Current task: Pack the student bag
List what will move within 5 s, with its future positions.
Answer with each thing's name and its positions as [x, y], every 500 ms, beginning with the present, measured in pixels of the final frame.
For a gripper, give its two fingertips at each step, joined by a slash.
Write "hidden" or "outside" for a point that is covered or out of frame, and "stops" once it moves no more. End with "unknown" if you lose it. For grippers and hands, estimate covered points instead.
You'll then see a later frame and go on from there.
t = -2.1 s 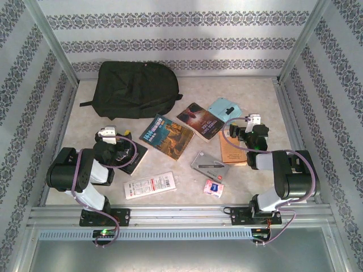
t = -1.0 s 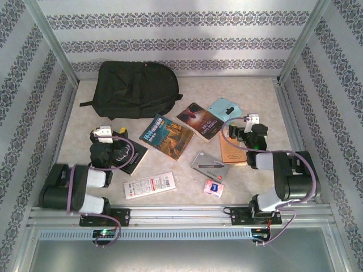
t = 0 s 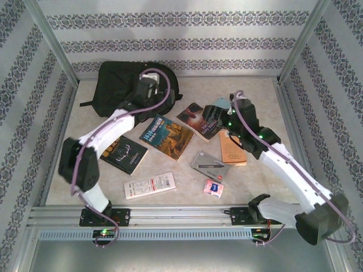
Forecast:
black backpack: [135, 90] [135, 90] [135, 90] [140, 83] [152, 86] [154, 116] [152, 132] [152, 135] [151, 135] [149, 135] [147, 135]
robot's left gripper: [148, 94]/[168, 93] [163, 84]/[182, 84] [173, 90]/[173, 90] [163, 64]/[164, 64] [168, 70]/[169, 71] [163, 130]/[163, 131] [151, 148]/[160, 160] [142, 139]/[157, 141] [130, 143]/[145, 140] [150, 138]/[161, 132] [167, 133]/[172, 126]
robot's right gripper: [208, 109]/[227, 115] [204, 129]/[222, 134] [201, 138]/[216, 143] [196, 131]/[211, 135] [203, 129]/[217, 132] [209, 129]/[224, 134] [197, 121]/[213, 127] [184, 115]/[195, 118] [181, 122]/[183, 122] [179, 122]/[180, 123] [178, 123]/[179, 123]

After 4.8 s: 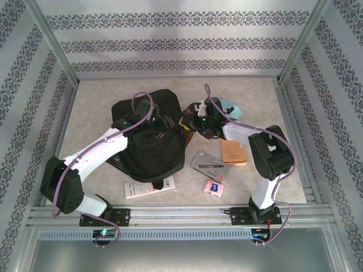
black backpack: [149, 135] [146, 135] [145, 135] [146, 135] [149, 131] [155, 123] [160, 117] [160, 117] [163, 116] stops
robot's left gripper: [165, 131]/[172, 125] [169, 135]/[173, 129] [172, 133]/[175, 128] [174, 130]/[175, 130] [176, 128]/[176, 128] [171, 138]/[171, 138] [163, 145]/[163, 145] [165, 140]/[165, 140] [179, 131]/[180, 131] [181, 140]/[181, 140] [176, 143]/[176, 143]
robot's right gripper: [180, 123]/[180, 123] [177, 122]/[178, 123] [176, 123]/[176, 124] [177, 124]/[178, 124] [180, 123]/[180, 123] [184, 118]/[184, 118] [190, 111]/[191, 112] [191, 107]/[200, 113] [196, 118]/[207, 127] [190, 130]/[198, 138] [190, 136]/[191, 136]

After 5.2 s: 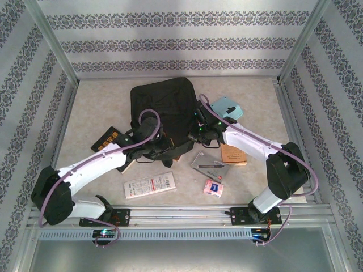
robot's left gripper: [171, 145]/[171, 145] [155, 147]/[155, 147] [148, 146]/[148, 146] [160, 132]/[160, 132] [172, 137]/[172, 137] [169, 144]/[169, 143] [169, 144]/[169, 144] [162, 145]/[162, 144] [150, 138]/[151, 138] [146, 130]/[147, 130] [140, 122]/[140, 122]
robot's right gripper: [191, 136]/[191, 136] [196, 134]/[196, 135] [200, 123]/[200, 123] [202, 117]/[211, 123] [187, 130]/[196, 138] [188, 141]/[196, 149] [187, 143]/[194, 150] [192, 149]/[192, 149] [192, 146]/[192, 146] [194, 145]/[194, 145] [196, 144]/[196, 144]

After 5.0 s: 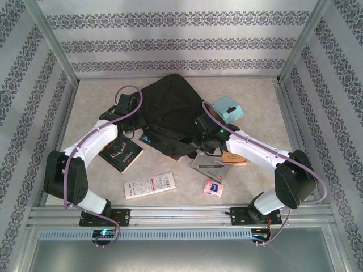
black backpack: [168, 116] [157, 111] [151, 112] [150, 112] [150, 112] [150, 112] [150, 112] [150, 112] [150, 112] [151, 114] [151, 116]
robot's left gripper: [140, 122]/[140, 122] [123, 115]/[127, 113] [136, 118]/[152, 118] [154, 121]/[169, 129] [153, 126]/[167, 135] [157, 123]/[157, 123] [156, 120]/[167, 126] [160, 125]/[172, 133] [163, 124]/[163, 125] [153, 113]/[154, 113] [156, 114]/[156, 114]
robot's right gripper: [196, 144]/[196, 144] [183, 133]/[183, 133] [178, 135]/[178, 135] [176, 136]/[176, 136] [176, 135]/[176, 135] [177, 137]/[177, 137] [178, 135]/[178, 135] [178, 135]/[178, 135] [178, 134]/[178, 134] [184, 125]/[191, 130] [187, 117]/[187, 117]

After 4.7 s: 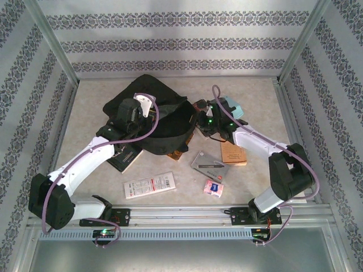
pink and blue tissue pack: [214, 189] [214, 189] [214, 189] [214, 189] [214, 189] [214, 189] [214, 189] [212, 189] [212, 185] [189, 143] [169, 126]
robot's left gripper: [154, 113]/[154, 113] [158, 115]/[163, 117] [156, 100]/[172, 107] [168, 109]/[170, 110] [158, 101]/[159, 101] [151, 100]/[152, 100] [151, 99]/[152, 98] [151, 99]/[152, 99] [151, 99]/[152, 99] [152, 99]/[153, 99] [150, 93]/[150, 92]
robot's right gripper: [191, 121]/[193, 122] [179, 118]/[179, 118] [170, 109]/[170, 109] [169, 110]/[169, 110] [180, 111]/[185, 115] [194, 144]/[211, 145] [208, 184]/[229, 189] [201, 183]/[220, 192] [207, 181]/[221, 188] [187, 143]/[199, 148] [163, 109]/[174, 118]

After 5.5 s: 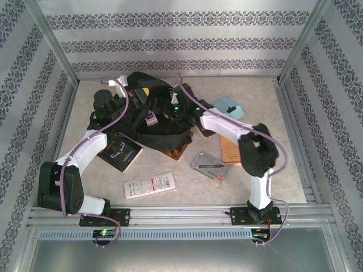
grey notebook with pen: [210, 167] [210, 167] [210, 167] [210, 167] [211, 164] [212, 162] [212, 161] [212, 160] [213, 159] [205, 143] [193, 121]
robot's left gripper: [147, 89]/[147, 89] [147, 94]/[148, 94] [148, 97]/[148, 96] [147, 96]/[147, 96] [147, 96]/[147, 96] [147, 97]/[148, 96] [148, 97]/[148, 97] [148, 98]/[149, 97] [148, 98]/[149, 98] [149, 95]/[150, 95] [149, 91]/[150, 91]
robot's right gripper: [152, 107]/[166, 114] [204, 90]/[221, 96] [187, 129]/[205, 127] [194, 160]/[213, 152] [198, 164]/[216, 157] [202, 151]/[221, 152] [202, 158]/[222, 158] [203, 165]/[223, 164] [203, 169]/[223, 167] [201, 152]/[217, 152] [171, 118]/[187, 122]

